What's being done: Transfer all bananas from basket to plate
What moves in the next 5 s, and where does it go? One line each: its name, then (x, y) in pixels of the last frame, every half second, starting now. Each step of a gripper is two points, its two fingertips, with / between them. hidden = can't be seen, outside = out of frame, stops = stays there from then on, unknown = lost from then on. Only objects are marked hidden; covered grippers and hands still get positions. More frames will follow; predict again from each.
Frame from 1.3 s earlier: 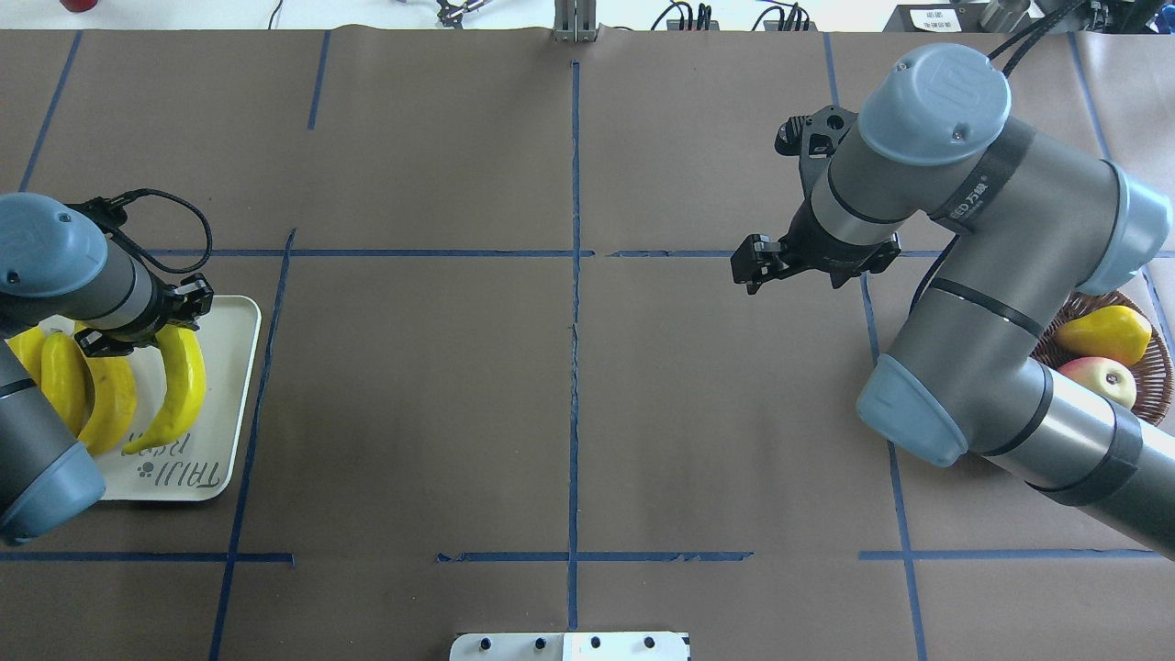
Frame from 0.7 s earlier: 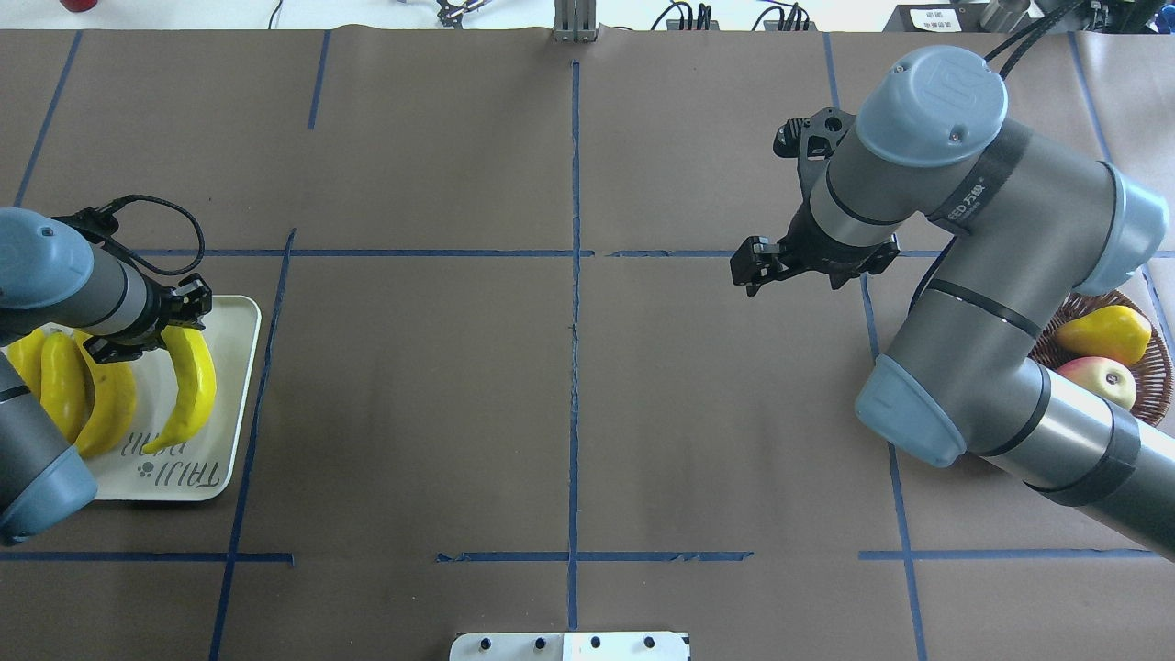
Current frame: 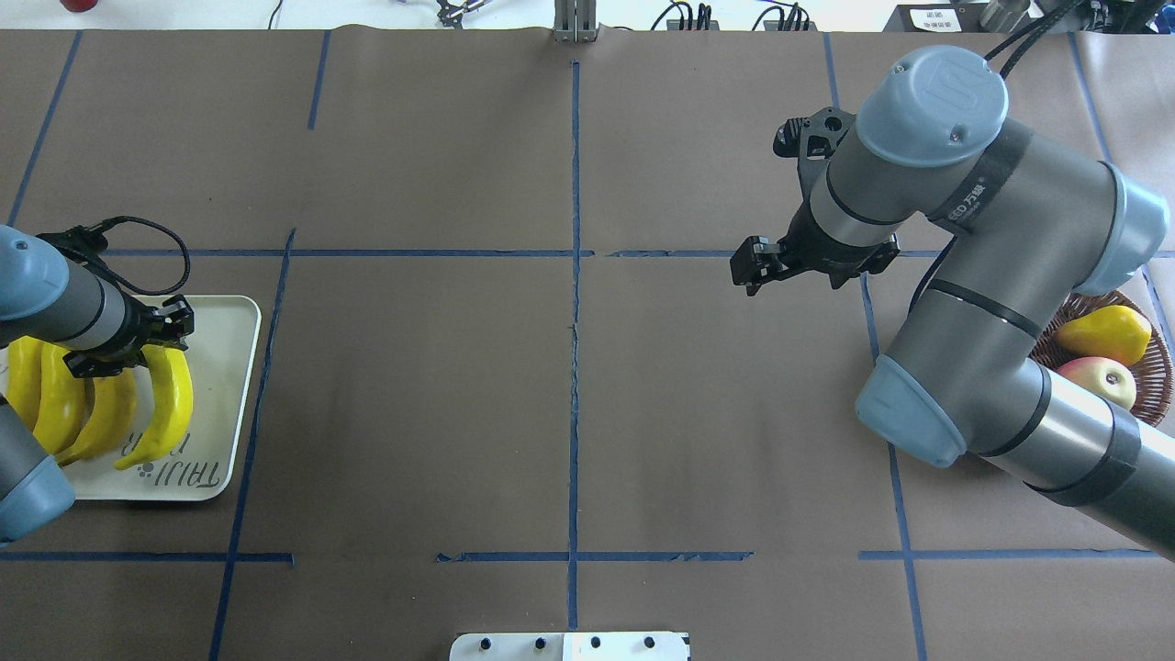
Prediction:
robot's left gripper: (153, 360)/(181, 345) (139, 349)/(167, 334) (105, 344)/(168, 315) (20, 308)/(99, 285) outside outside outside outside outside stops
robot's right gripper: (752, 288)/(828, 281) (751, 287)/(828, 281) (751, 286)/(827, 279) (766, 268)/(844, 263) (857, 245)/(933, 233) (1041, 213)/(1115, 189) outside outside outside stops

